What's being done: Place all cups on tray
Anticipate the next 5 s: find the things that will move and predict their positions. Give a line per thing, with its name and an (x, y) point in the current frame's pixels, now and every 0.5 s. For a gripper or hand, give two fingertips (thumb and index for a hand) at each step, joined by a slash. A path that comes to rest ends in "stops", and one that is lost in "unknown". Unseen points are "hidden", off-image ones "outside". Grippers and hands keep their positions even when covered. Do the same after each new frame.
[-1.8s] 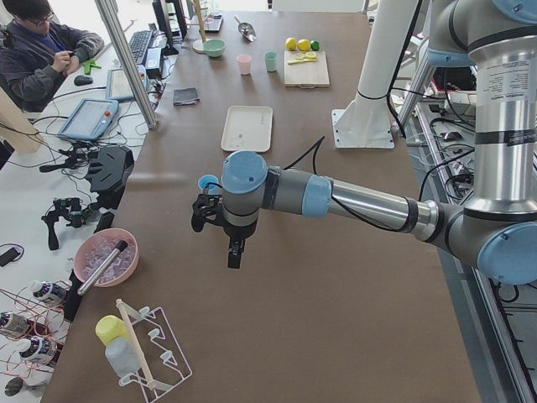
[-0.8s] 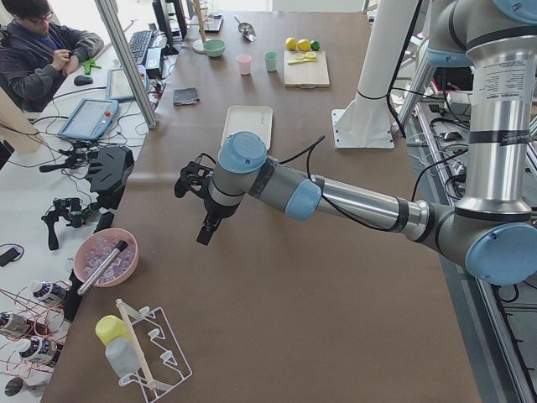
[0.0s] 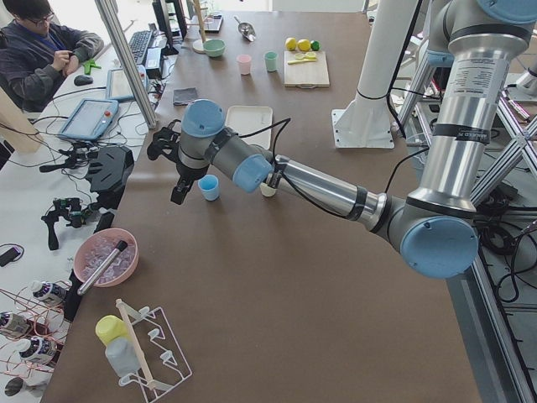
blue cup: (209, 187) (209, 187) (209, 187) (209, 187) (209, 186) (209, 181) (213, 170) (225, 148) (235, 130) (232, 136) (232, 136)
robot's left gripper: (180, 201)/(194, 177) (184, 187)/(193, 165) (184, 197)/(192, 178) (192, 199)/(200, 181) (200, 200)/(206, 184) (205, 193)/(207, 189) (203, 173)/(204, 172) (222, 139)/(222, 138) (233, 134)/(233, 134) (231, 139)/(231, 138) (228, 137)/(230, 129)
robot's right gripper: (242, 4)/outside (234, 26)/(236, 19) (234, 30)/(236, 23) (234, 30)/(236, 23) (234, 31)/(236, 23) (234, 31)/(236, 23) (235, 31)/(237, 23) (236, 31)/(238, 24) (237, 32)/(240, 24) (239, 32)/(242, 24) (243, 32)/(246, 25)

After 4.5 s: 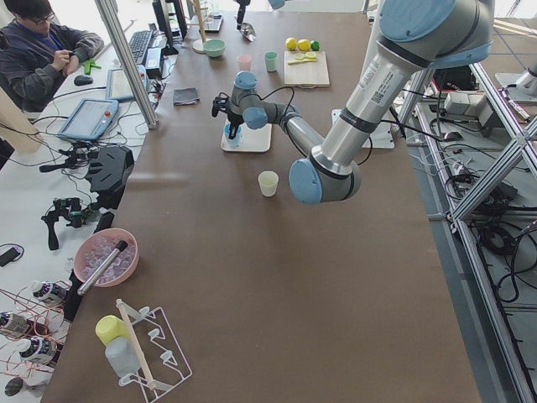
robot's left gripper: (231, 139)/(231, 138) (228, 137)/(230, 131) (210, 134)/(218, 119) (204, 140)/(213, 125) (204, 141)/(213, 126) (205, 142)/(214, 127) (205, 143)/(215, 128) stops
robot's right gripper: (239, 32)/(242, 24) (243, 32)/(245, 25) (259, 35)/(261, 28) (270, 49)/(271, 41) (270, 58)/(270, 50) (270, 60)/(270, 57) (264, 61)/(264, 61) (259, 81)/(259, 81) (256, 101)/(256, 100) (255, 105)/(256, 102) (245, 96)/(250, 87)

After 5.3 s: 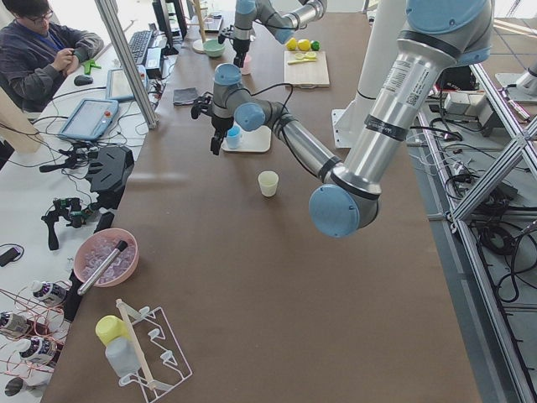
pale yellow cup: (268, 184) (268, 184) (268, 184) (267, 179) (264, 163) (261, 146) (259, 138) (258, 131) stops
hand on the left: (71, 50)/(74, 51) (77, 55)/(81, 56) (83, 60)/(89, 60) (87, 64)/(94, 63) stops
hand on the right: (73, 55)/(68, 65) (64, 39)/(60, 43) (55, 23)/(52, 21) (48, 11)/(45, 5) (46, 11)/(43, 4) (43, 11)/(40, 3) (45, 8)/(41, 1) (48, 4)/(42, 0) (49, 6)/(43, 1) (50, 7)/(44, 2) (57, 4)/(52, 1)
robot's left gripper: (216, 155)/(224, 138) (242, 190)/(249, 171) (260, 196)/(265, 177) (260, 199)/(263, 187) (261, 186)/(261, 185) (255, 154)/(255, 154) (256, 135)/(256, 135) (255, 134)/(255, 133) (247, 136)/(250, 121) (224, 151)/(231, 134) (215, 168)/(225, 151)
robot's right gripper: (237, 79)/(241, 70) (240, 48)/(241, 39) (242, 42)/(243, 33) (242, 41)/(243, 33) (243, 41)/(243, 33) (243, 42)/(244, 33) (243, 42)/(244, 33) (243, 42)/(244, 33) (244, 42)/(245, 34) (244, 47)/(245, 38) (243, 57)/(243, 48)

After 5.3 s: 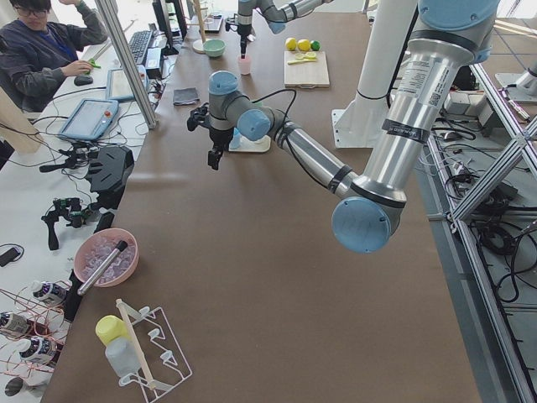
pink cup: (244, 64) (243, 66) (241, 69) (242, 81) (243, 92) hidden hidden hidden (240, 107) stops
hand on the right: (61, 2)/(57, 0) (59, 5)/(54, 2) (56, 9)/(52, 3) (52, 12)/(48, 6) (51, 13)/(47, 6) (54, 10)/(50, 4) (57, 7)/(52, 1) (60, 8)/(55, 2) (63, 10)/(57, 4) (57, 11)/(52, 4) (51, 12)/(47, 4)
robot's left gripper: (215, 169)/(225, 152) (215, 169)/(225, 152) (216, 168)/(225, 151) (217, 167)/(225, 149) (219, 167)/(227, 149) (219, 167)/(228, 149) (220, 166)/(229, 149) (215, 171)/(224, 153) (192, 196)/(206, 177) (199, 247)/(212, 221) (222, 276)/(232, 247)
robot's right gripper: (244, 60)/(244, 53) (246, 64)/(246, 62) (243, 63)/(243, 63) (243, 82)/(243, 81) (245, 96)/(245, 95) (242, 99)/(243, 96) (232, 91)/(237, 82) (228, 50)/(231, 41) (252, 17)/(250, 9) (276, 1)/outside (281, 2)/outside

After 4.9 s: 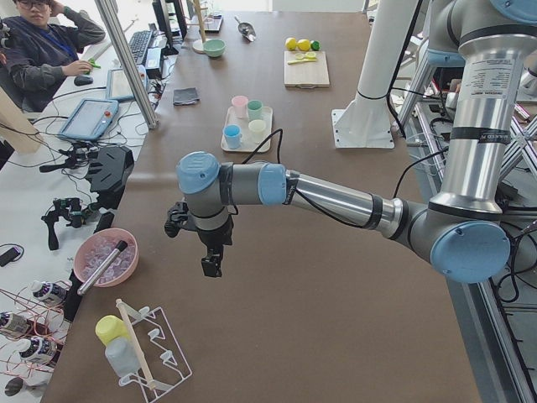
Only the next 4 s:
hand on the right: (51, 13)/(48, 4) (49, 10)/(46, 3) (51, 9)/(47, 2) (60, 10)/(55, 4) (60, 9)/(55, 3) (59, 8)/(54, 2) (59, 7)/(54, 1) (58, 7)/(53, 1) (63, 4)/(58, 0)
robot's left gripper: (219, 274)/(229, 246) (238, 286)/(245, 256) (251, 297)/(257, 267) (246, 287)/(254, 257) stops
robot's right gripper: (281, 1)/outside (277, 6)/(275, 0) (275, 11)/(272, 4) (274, 12)/(271, 5) (273, 12)/(270, 6) (271, 13)/(268, 6) stops

